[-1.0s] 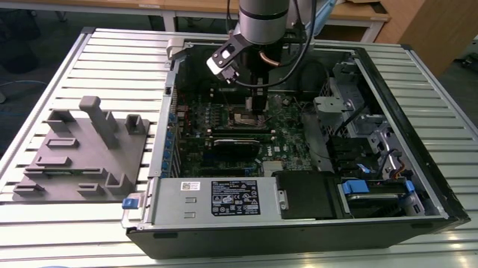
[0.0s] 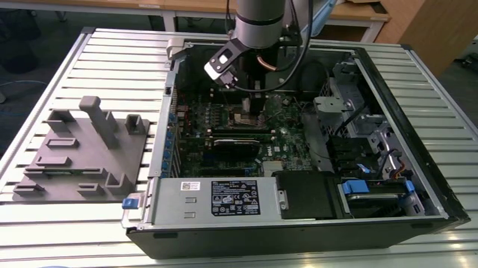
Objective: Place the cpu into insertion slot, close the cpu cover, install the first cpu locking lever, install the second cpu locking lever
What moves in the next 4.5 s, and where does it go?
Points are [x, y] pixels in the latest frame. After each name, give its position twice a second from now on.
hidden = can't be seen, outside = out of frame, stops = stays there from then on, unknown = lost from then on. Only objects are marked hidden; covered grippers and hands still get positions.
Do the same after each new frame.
silver CPU chip: [254, 104] [252, 105] [251, 105] [250, 105] [250, 107] [250, 108] [250, 110] stops

